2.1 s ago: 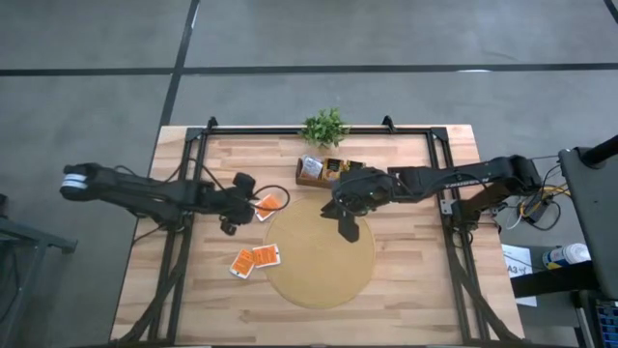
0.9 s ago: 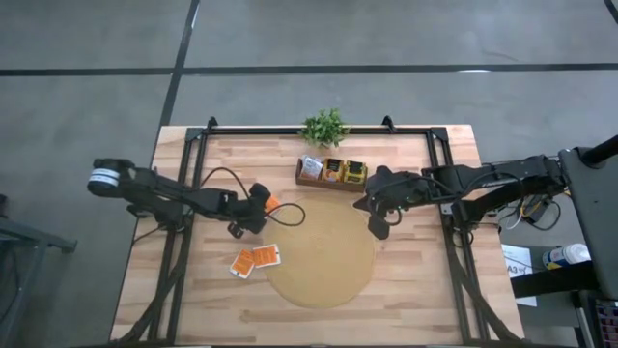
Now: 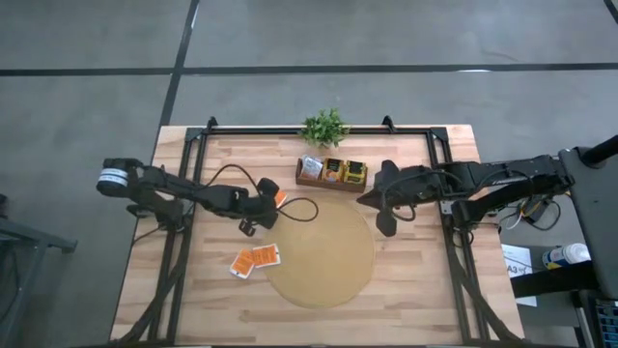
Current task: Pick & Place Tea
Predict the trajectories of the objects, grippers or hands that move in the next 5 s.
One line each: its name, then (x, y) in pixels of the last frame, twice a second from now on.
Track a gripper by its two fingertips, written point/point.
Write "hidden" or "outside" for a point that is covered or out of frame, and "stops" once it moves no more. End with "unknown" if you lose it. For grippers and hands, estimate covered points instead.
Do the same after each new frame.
orange and white tea bag: (276, 200) (289, 188) (301, 175) (311, 166) (313, 168) (311, 172) (310, 172) (310, 172) hidden hidden hidden
robot's left gripper: (272, 206)/(272, 206) (294, 186)/(294, 186) (305, 167)/(305, 167) (309, 160)/(309, 160) (309, 166)/(309, 166) (308, 169)/(308, 169) (305, 168)/(305, 169) (303, 164)/(300, 177) (302, 169)/(299, 183) stops
robot's right gripper: (357, 202)/(357, 201) (370, 193)/(370, 193) (382, 193)/(382, 193) stops

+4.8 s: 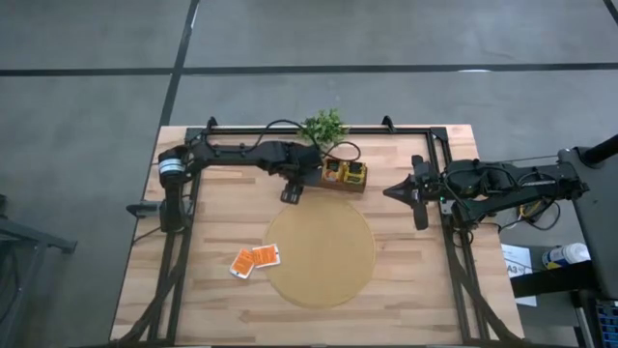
robot's left gripper: (304, 172)/(301, 185) (303, 174)/(303, 175) (304, 171)/(304, 171) (299, 169)/(299, 169) (303, 162)/(303, 162) (301, 160)/(301, 160) (301, 163)/(301, 163) (299, 166)/(299, 166) (300, 167)/(300, 167) (301, 168)/(301, 168) (302, 159)/(300, 165)

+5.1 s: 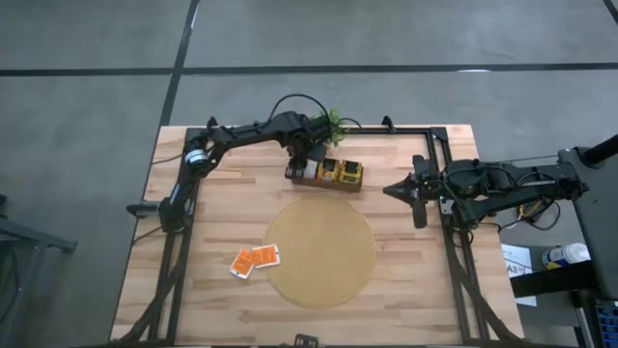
robot's left gripper: (301, 157)/(300, 163) (307, 151)/(306, 158) (306, 156)/(306, 156) (288, 183)/(288, 183) (267, 221)/(267, 221) (251, 250)/(251, 250) (248, 257)/(248, 257) (252, 254)/(252, 255) (248, 262)/(248, 275) (254, 271)/(256, 285) (263, 257)/(267, 271)
robot's right gripper: (383, 191)/(383, 191) (383, 191)/(383, 191) (383, 192)/(383, 191) (374, 197)/(374, 197) (360, 198)/(360, 198) (353, 201)/(353, 201) (352, 202)/(352, 202) (352, 202)/(352, 202) (352, 204)/(352, 204) (353, 206)/(353, 206) (353, 211)/(353, 211)

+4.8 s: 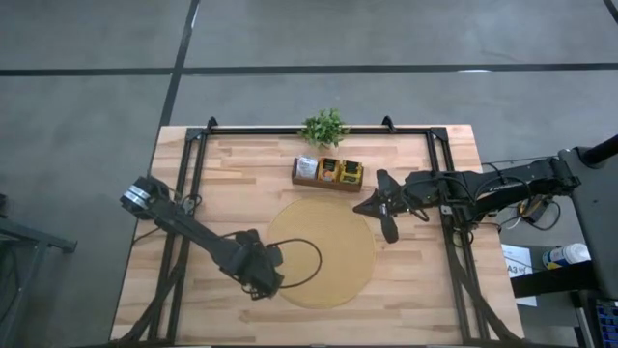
orange and white tea bag: hidden (266, 255) (266, 255) (266, 255) (266, 254) (264, 252) (266, 243) (276, 219) (287, 191) (291, 186) (289, 196)
robot's left gripper: (260, 258)/(264, 272) (260, 256)/(263, 269) (259, 255)/(262, 268) (257, 253)/(260, 266) (258, 254)/(260, 265) (258, 256)/(258, 257) (259, 251)/(259, 251) (273, 215)/(273, 215) (284, 187)/(284, 187) (283, 199)/(283, 199) (280, 203)/(280, 203)
robot's right gripper: (353, 210)/(353, 210) (353, 211)/(353, 210) (353, 210)/(353, 210) (353, 209)/(353, 209) (353, 209)/(353, 209) (353, 209)/(353, 208) (352, 208)/(352, 208) (352, 208)/(352, 208) (352, 207)/(352, 207) (348, 194)/(348, 193) (341, 184)/(339, 176)

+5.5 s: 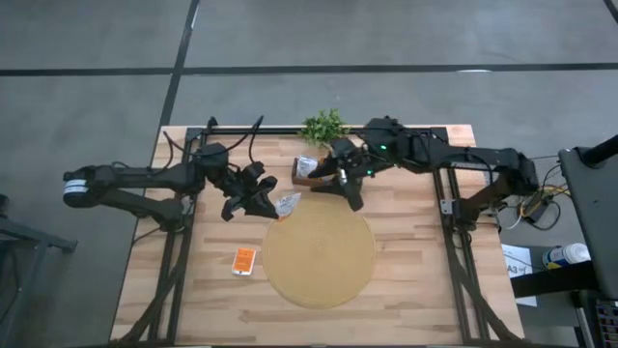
orange and white tea bag: (287, 206) (285, 206) (284, 202) (282, 201) (282, 199) (287, 201) (293, 195) (296, 192) (297, 189) (298, 187) (298, 183)
robot's left gripper: (278, 213)/(278, 213) (275, 214)/(275, 214) (276, 210)/(276, 210) (275, 208)/(275, 208) (279, 204)/(278, 204) (284, 196)/(275, 204) (287, 178)/(279, 189) (284, 168)/(280, 181) (287, 169)/(283, 182) (292, 173)/(290, 180) (291, 176)/(291, 176)
robot's right gripper: (312, 188)/(310, 177) (300, 200)/(296, 189) (298, 199)/(294, 191) (295, 195)/(293, 191) (293, 193)/(293, 193) (298, 195)/(298, 195) (308, 195)/(308, 195) (307, 187)/(307, 187) stops

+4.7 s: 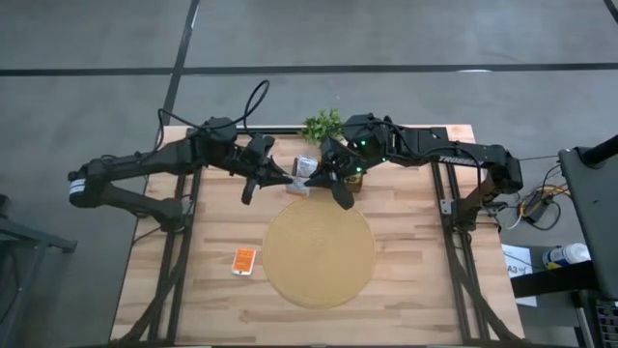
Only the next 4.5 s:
orange and white tea bag: (298, 186) (297, 181) (303, 172) (306, 168) stops
robot's left gripper: (291, 177)/(291, 177) (290, 174)/(290, 174) (295, 164)/(295, 164) (308, 160)/(308, 160) (304, 156)/(304, 156) (305, 158)/(305, 158) (305, 160)/(305, 160) (304, 154)/(304, 154) stops
robot's right gripper: (305, 184)/(305, 184) (307, 181)/(307, 179) (322, 168)/(321, 158) (329, 169)/(328, 160) stops

